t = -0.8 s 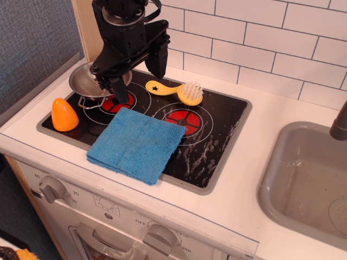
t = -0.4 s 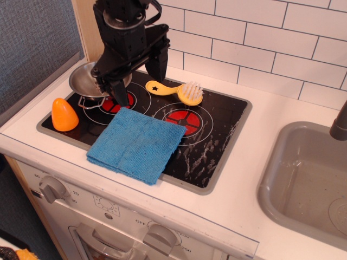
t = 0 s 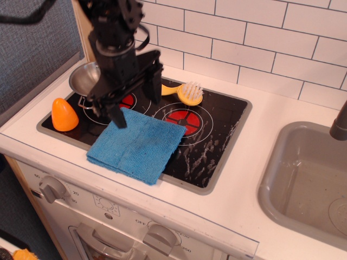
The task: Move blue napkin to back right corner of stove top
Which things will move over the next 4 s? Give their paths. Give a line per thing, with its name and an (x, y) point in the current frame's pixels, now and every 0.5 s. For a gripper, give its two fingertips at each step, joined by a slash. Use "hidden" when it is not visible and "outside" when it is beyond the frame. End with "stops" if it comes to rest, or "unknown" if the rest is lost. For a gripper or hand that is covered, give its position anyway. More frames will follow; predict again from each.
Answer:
blue napkin: (137, 145) (137, 145) (137, 145) (145, 142) (193, 128) (211, 123) (229, 119) (243, 115) (241, 116)
yellow dish brush: (177, 92) (177, 92) (177, 92) (177, 92) (180, 91) (189, 89) (197, 87) (204, 86) (205, 86)
black robot gripper: (122, 127)/(156, 103) (124, 146)/(156, 126) (125, 159)/(157, 140) (133, 154)/(166, 138) (182, 135)/(215, 122) (200, 130)/(233, 118) (217, 125)/(251, 114) (230, 116)/(265, 104) (225, 88)/(264, 76)

